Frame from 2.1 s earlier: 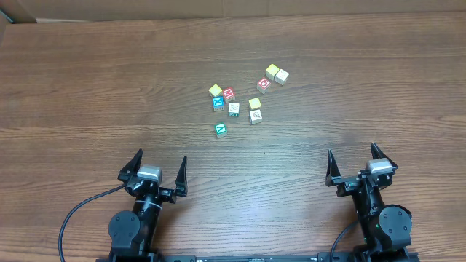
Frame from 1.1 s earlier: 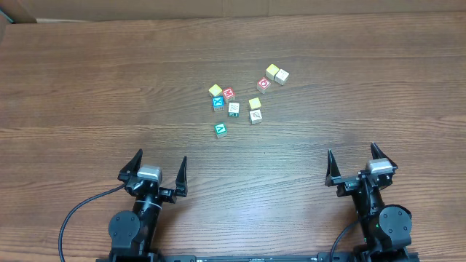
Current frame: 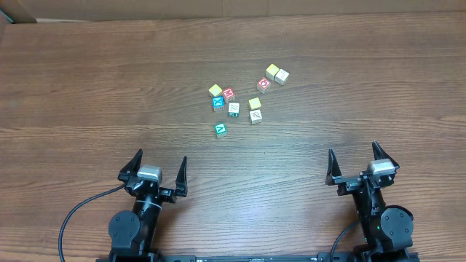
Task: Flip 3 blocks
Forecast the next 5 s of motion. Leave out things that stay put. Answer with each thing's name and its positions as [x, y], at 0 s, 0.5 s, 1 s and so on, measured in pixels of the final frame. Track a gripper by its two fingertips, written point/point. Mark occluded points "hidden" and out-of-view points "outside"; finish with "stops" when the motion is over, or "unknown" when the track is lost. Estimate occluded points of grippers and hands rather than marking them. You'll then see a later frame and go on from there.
robot's left gripper: [143, 151]/[181, 157] [143, 151]/[181, 156] [157, 149]/[194, 161] [155, 127]/[191, 130] [162, 132]/[196, 127] [179, 125]/[208, 119] [183, 119]/[210, 112] [182, 116]/[210, 109] stops
robot's right gripper: [332, 149]/[373, 144] [330, 149]/[371, 143] [310, 159]/[344, 139] [278, 132]/[295, 118] [280, 131]/[307, 137] [286, 118]/[317, 115] [242, 133]/[268, 121] [243, 120]/[262, 112] [249, 114]/[267, 111] [255, 118]/[264, 117] [257, 123]/[264, 123]

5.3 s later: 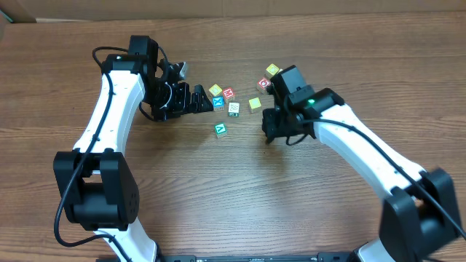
robot's left gripper: [182, 114]/[210, 108] [182, 116]/[210, 109] [182, 116]/[210, 109] [182, 116]/[210, 109] [182, 116]/[210, 108] [181, 118]/[204, 112] [202, 129]/[228, 130] [207, 136]/[229, 127] [214, 142]/[230, 135] [217, 135]/[221, 134] [213, 142]/[217, 141]
robot's right gripper: [267, 129]/[276, 129] [265, 177]/[273, 177] [266, 176]/[274, 177] [264, 178]/[277, 177] [256, 173]/[281, 171] [247, 135]/[283, 135] [293, 114]/[330, 124] [293, 117]/[329, 125] stops

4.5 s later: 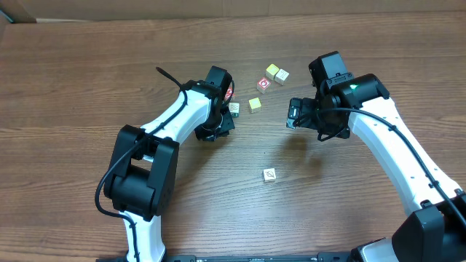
robot's left gripper: [217, 135]/[221, 134] [214, 142]/[218, 141] [236, 182]/[240, 182] [248, 186]/[253, 186] [249, 185]/[254, 184] [251, 182]/[257, 182] [248, 185]/[256, 184] [247, 184]/[258, 183] [241, 174]/[260, 172] [206, 140]/[229, 135] [208, 109]/[229, 106]

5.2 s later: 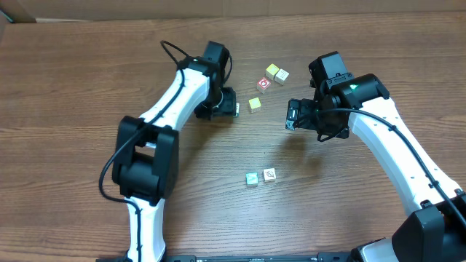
robot's left gripper: [213, 115]/[232, 113] [220, 112]/[240, 112] [225, 110]/[241, 107] [227, 110]/[241, 107] [229, 114]/[238, 112] [226, 110]/[238, 109] [230, 108]/[234, 108] [220, 120]/[224, 120] [223, 171]/[227, 171] [231, 183]/[235, 183] [235, 184]/[238, 183]

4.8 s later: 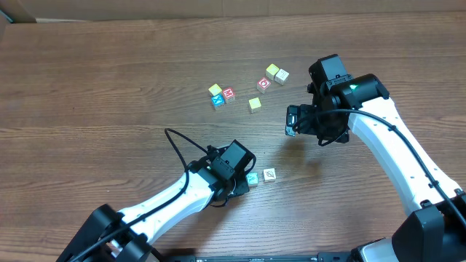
robot's left gripper: [233, 186]/[237, 185] [235, 184]/[239, 183] [234, 184]/[240, 182] [233, 184]/[244, 180] [231, 183]/[244, 179] [223, 182]/[233, 179] [212, 195]/[213, 195] [222, 192]/[222, 192] [218, 187]/[218, 187] [222, 182]/[222, 182] [222, 182]/[222, 182]
robot's right gripper: [288, 130]/[324, 135] [288, 129]/[324, 134] [288, 129]/[324, 134] [288, 129]/[324, 134] [288, 129]/[324, 134] [291, 130]/[320, 133] [302, 154]/[302, 154] [299, 164]/[299, 164] [283, 172]/[283, 172] [279, 171]/[279, 171] [271, 174]/[271, 174]

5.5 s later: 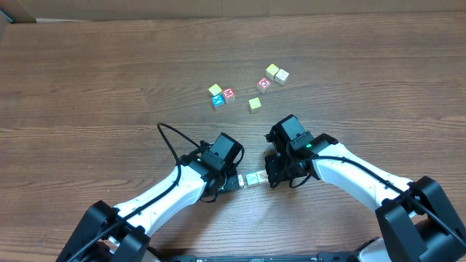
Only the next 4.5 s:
robot's left gripper: [225, 182]/[225, 182] [229, 178]/[229, 178] [230, 179]/[230, 179] [230, 179]/[230, 179] [230, 179]/[230, 179] [230, 180]/[230, 180] [223, 182]/[223, 182] [221, 189]/[222, 189] [233, 194]/[233, 194] [236, 191]/[236, 191]

